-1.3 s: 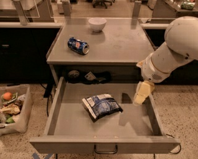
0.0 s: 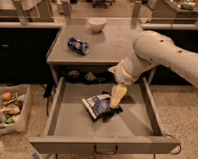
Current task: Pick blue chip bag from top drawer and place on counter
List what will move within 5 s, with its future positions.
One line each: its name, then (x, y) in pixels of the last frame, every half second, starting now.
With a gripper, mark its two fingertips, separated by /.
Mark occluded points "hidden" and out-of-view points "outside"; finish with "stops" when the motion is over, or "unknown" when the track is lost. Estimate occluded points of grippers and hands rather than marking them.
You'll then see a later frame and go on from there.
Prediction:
blue chip bag: (102, 107) (102, 107) (102, 107) (102, 107) (103, 107) (104, 107) (105, 111) (104, 112) (104, 112) (105, 105) (104, 88)
robot gripper: (113, 107)/(109, 70) (108, 118)/(103, 82) (106, 120)/(100, 85) (102, 123)/(96, 89) (103, 127)/(98, 94) (105, 131)/(100, 98) (103, 128)/(99, 102) (102, 122)/(99, 106) (102, 117)/(99, 107) (103, 107)/(100, 99) (106, 89)/(103, 79)

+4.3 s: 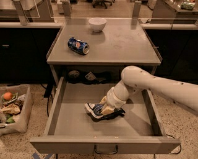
blue chip bag: (105, 111) (104, 94) (104, 77) (106, 53) (105, 33) (105, 29) (104, 24) (116, 31) (125, 40) (125, 41) (122, 42)
robot gripper: (102, 113)/(99, 106) (105, 95)/(102, 86) (108, 76)/(105, 66) (109, 51)/(108, 39) (108, 30)/(106, 17) (104, 25)/(103, 14) (103, 20)/(101, 9) (114, 27)/(114, 17) (123, 36)/(123, 28) (123, 38)/(123, 30) (120, 38)/(121, 31)

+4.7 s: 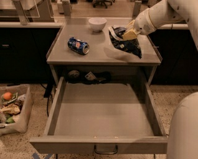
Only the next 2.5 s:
blue chip bag: (125, 42) (120, 42) (119, 42) (119, 42) (119, 42) (116, 46)
robot gripper: (123, 38)/(123, 30) (118, 38)/(119, 31) (117, 38)/(118, 31) (117, 38)/(118, 31) (117, 38)/(118, 31) (117, 42)/(121, 27)

